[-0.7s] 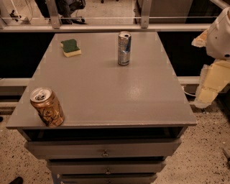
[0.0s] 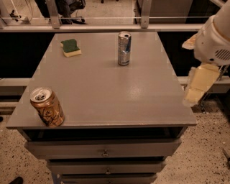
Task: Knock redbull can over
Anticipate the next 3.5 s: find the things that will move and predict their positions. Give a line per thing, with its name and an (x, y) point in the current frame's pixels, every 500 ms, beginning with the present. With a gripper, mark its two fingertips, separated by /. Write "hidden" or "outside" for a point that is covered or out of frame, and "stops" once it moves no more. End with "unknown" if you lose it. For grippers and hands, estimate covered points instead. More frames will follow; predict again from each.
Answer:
silver and blue Red Bull can: (124, 49) (124, 49) (124, 49) (123, 49) (123, 49) (111, 55) (98, 68) (93, 75)
robot gripper: (187, 104)/(183, 46) (161, 92)/(163, 43) (142, 83)/(148, 41) (127, 75)/(134, 40) (112, 68)/(121, 39) (103, 68)/(114, 40) (102, 68)/(115, 39) (104, 67)/(116, 38)

